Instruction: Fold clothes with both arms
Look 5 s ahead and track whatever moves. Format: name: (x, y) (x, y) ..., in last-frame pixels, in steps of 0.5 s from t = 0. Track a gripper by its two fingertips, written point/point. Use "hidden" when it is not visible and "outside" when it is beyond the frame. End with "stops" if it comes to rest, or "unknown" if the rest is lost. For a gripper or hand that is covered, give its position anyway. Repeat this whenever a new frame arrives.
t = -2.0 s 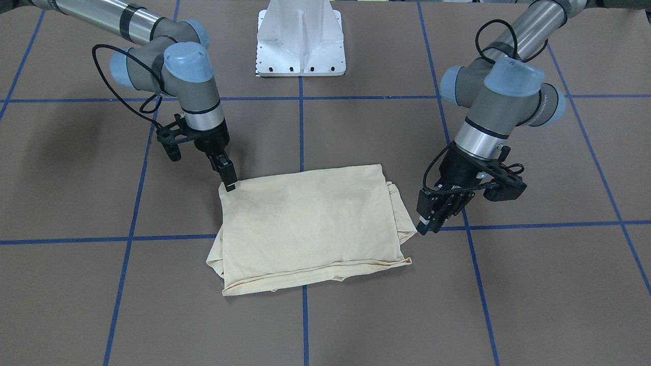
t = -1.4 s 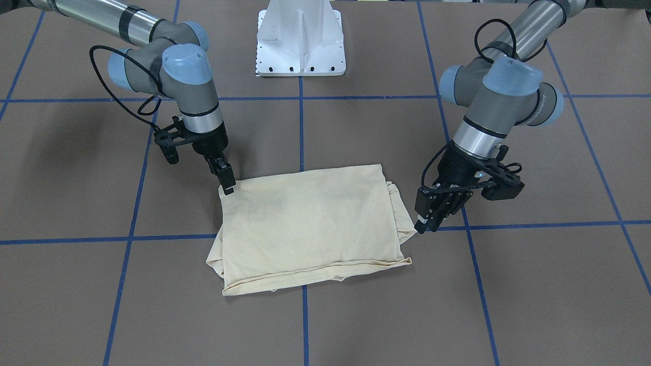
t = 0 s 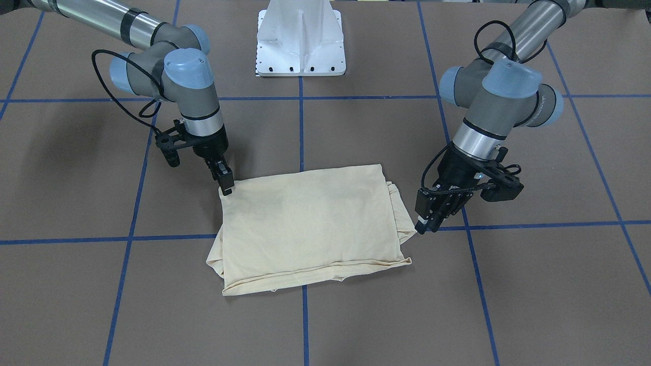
cream folded shirt: (308, 227) (307, 224) (304, 217) (284, 178) (267, 147) (267, 147) (267, 147) (267, 147) (267, 147) (275, 152) (288, 160)
robot's left gripper: (431, 230)/(419, 232) (434, 228)/(423, 230) (430, 224)/(418, 225) (411, 202)/(399, 201) (390, 182)/(379, 182) (368, 159)/(357, 161) (360, 142)/(346, 144) (364, 142)/(349, 144) (361, 144)/(346, 146) (358, 150)/(345, 151) (349, 150)/(348, 150)
robot's right gripper: (228, 194)/(218, 178) (224, 188)/(223, 187) (220, 166)/(219, 165) (225, 91)/(225, 91) (237, 59)/(226, 49) (240, 93)/(219, 73) (237, 146)/(216, 126) (231, 163)/(210, 143) (229, 168)/(208, 147) stops

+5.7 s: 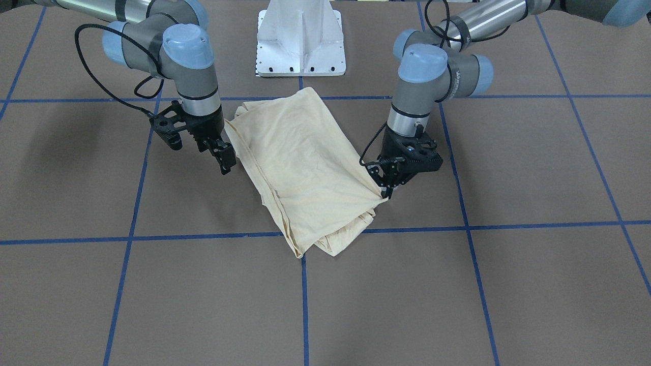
cream folded shirt: (306, 171) (317, 182) (329, 194) (340, 205) stops
robot's left gripper: (386, 199)/(385, 199) (410, 275)/(407, 275) (439, 257)/(419, 257) (450, 239)/(430, 239) stops
robot's right gripper: (226, 172)/(205, 152) (241, 168)/(220, 149) (275, 150)/(258, 131) (292, 139)/(282, 118) (300, 132)/(291, 112) (304, 133)/(295, 114) (302, 134)/(294, 115) (302, 135)/(293, 116) (306, 137)/(297, 118) (306, 137)/(299, 122) (304, 138)/(300, 130)

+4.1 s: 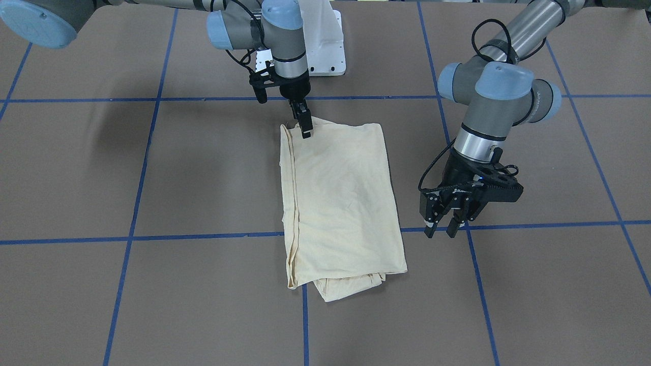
cream folded shirt: (340, 205) (340, 205) (340, 205) (339, 205) (337, 204) (335, 202) (333, 200) (333, 199) (332, 196) (328, 181) (323, 166)
robot's left gripper: (449, 236)/(428, 236) (449, 236)/(428, 236) (449, 235)/(428, 235) (445, 226)/(426, 227) (401, 165)/(388, 167) (365, 123)/(356, 128) (366, 116)/(358, 123) (364, 114)/(356, 120) (362, 116)/(358, 119) (356, 109)/(356, 109) (344, 75)/(344, 75)
robot's right gripper: (306, 137)/(298, 119) (305, 137)/(299, 124) (303, 137)/(301, 132) (301, 133)/(301, 133) (290, 126)/(290, 125) (288, 124)/(288, 123) (289, 123)/(289, 122) (289, 123)/(289, 122) (290, 121)/(289, 120) (289, 121)/(289, 120) (279, 93)/(279, 92)

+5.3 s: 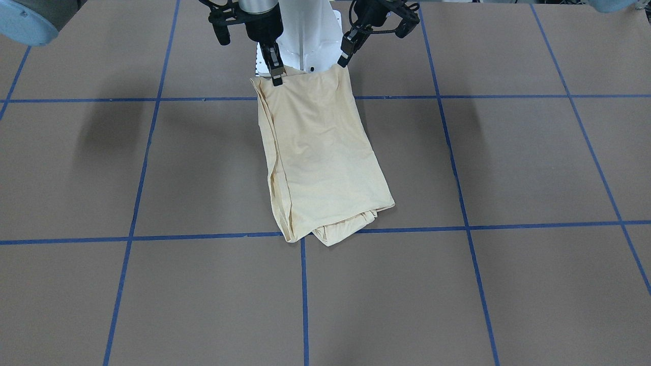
cream folded shirt: (320, 158) (329, 174) (338, 191) (344, 203) stops
robot's left gripper: (341, 67)/(341, 67) (364, 104)/(364, 104) (382, 174)/(382, 174) (426, 240)/(420, 245) (461, 243)/(438, 256) (550, 239)/(512, 236) outside/(627, 211) outside outside outside outside
robot's right gripper: (278, 85)/(278, 84) (292, 135)/(291, 134) (312, 199)/(312, 197) (325, 261)/(313, 242) (297, 287)/(271, 256) (156, 291)/(120, 271) outside outside outside outside outside

